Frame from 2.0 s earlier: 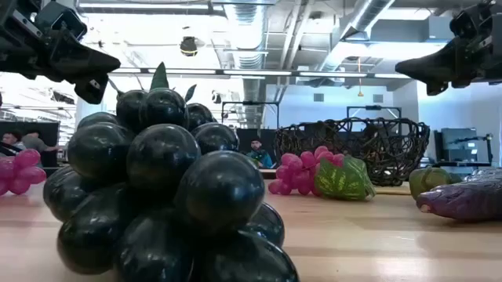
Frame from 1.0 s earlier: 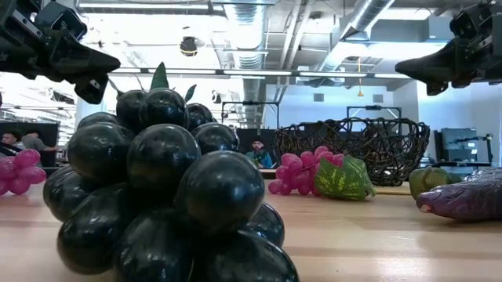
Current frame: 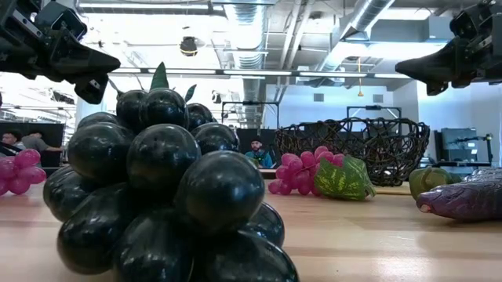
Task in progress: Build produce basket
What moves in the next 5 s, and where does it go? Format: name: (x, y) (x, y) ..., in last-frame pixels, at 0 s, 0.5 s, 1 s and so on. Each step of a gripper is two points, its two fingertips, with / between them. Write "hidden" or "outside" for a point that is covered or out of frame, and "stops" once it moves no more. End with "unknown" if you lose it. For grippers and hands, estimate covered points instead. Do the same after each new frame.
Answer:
robot's left gripper: (116, 65)/(116, 65) (116, 64)/(116, 64) (127, 40)/(127, 40) (130, 26)/(130, 26) (131, 29)/(130, 24) outside outside (166, 25)/(166, 10) (176, 15)/outside outside (152, 6)/outside
robot's right gripper: (396, 71)/(395, 72) (396, 71)/(395, 72) (396, 60)/(395, 62) (404, 17)/(402, 23) outside outside outside outside outside outside outside/(368, 16)

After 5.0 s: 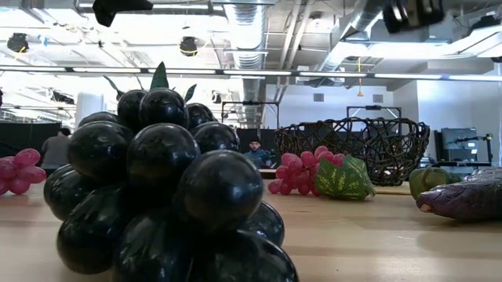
pink grape bunch with green leaf: (322, 175) (322, 175) (320, 174) (317, 167) (314, 156) (315, 126) (332, 22) (360, 31) (385, 68) (382, 105) (378, 141)
robot's left gripper: (152, 6)/outside (150, 12)/outside (150, 12)/outside (150, 12)/outside (150, 12)/outside (150, 12)/outside (149, 13)/outside (149, 17)/(150, 4) (148, 18)/(150, 5) (147, 22)/(148, 9) (147, 27)/(149, 14)
robot's right gripper: outside/(368, 16) (347, 130)/(364, 138) (331, 143)/(347, 147) (324, 155)/(346, 159) (322, 180)/(346, 182) (301, 117)/(303, 118) (327, 8)/(328, 9) (386, 24)/(387, 24) (376, 79)/(377, 80) (371, 122)/(373, 123) (376, 150)/(377, 150)

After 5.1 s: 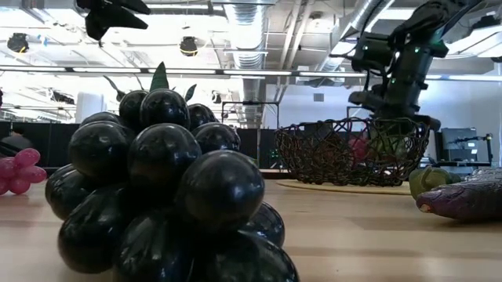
pink grape bunch with green leaf: (377, 148) (377, 158) (378, 162) stops
robot's right gripper: (376, 153)/(377, 154) (366, 144)/(378, 149) (350, 64)/(361, 78) (413, 6)/(430, 23) outside outside outside outside outside outside outside

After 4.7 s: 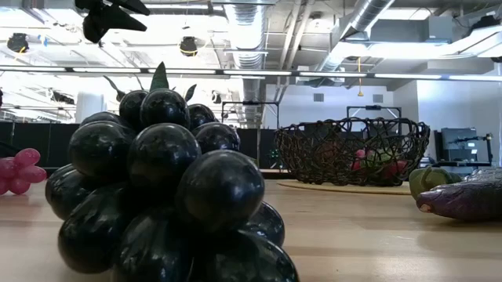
orange carrot: hidden hidden hidden hidden hidden hidden (341, 8) (327, 50) (311, 90) (326, 93) (349, 108)
robot's right gripper: outside outside outside outside outside outside outside/(335, 0) (319, 49)/(321, 50) (296, 119)/(298, 120) (323, 85)/(324, 87) (344, 114)/(346, 116)

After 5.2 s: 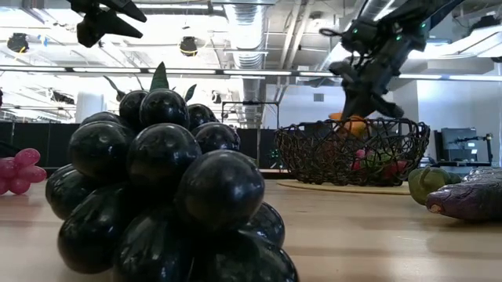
orange carrot: (350, 125) (348, 159) (344, 163) (340, 167) stops
robot's left gripper: (142, 35)/(145, 22) (142, 35)/(145, 22) (142, 36)/(145, 23) (132, 51)/(138, 40) (99, 89)/(111, 81) (94, 126)/(105, 124) (108, 144)/(116, 145) (108, 150)/(114, 151) (107, 151)/(110, 152) (89, 169)/(91, 178) (97, 166)/(98, 168)
robot's right gripper: (339, 124)/(341, 126) (340, 161)/(342, 162) (325, 155)/(338, 160) (285, 84)/(298, 98) outside outside outside outside outside outside outside

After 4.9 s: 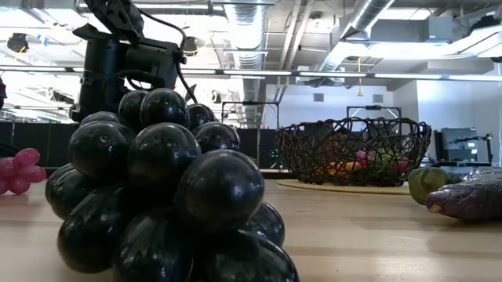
red grape bunch: hidden hidden (213, 71) (235, 30) (224, 6) hidden hidden hidden hidden hidden hidden
robot's left gripper: (90, 169)/(93, 174) (163, 119)/(163, 119) (207, 60)/(207, 60) (230, 18)/(230, 18) outside outside outside outside stops
robot's right gripper: outside outside outside (302, 1)/(302, 1) outside/(264, 2) outside/(257, 0) outside outside outside outside outside

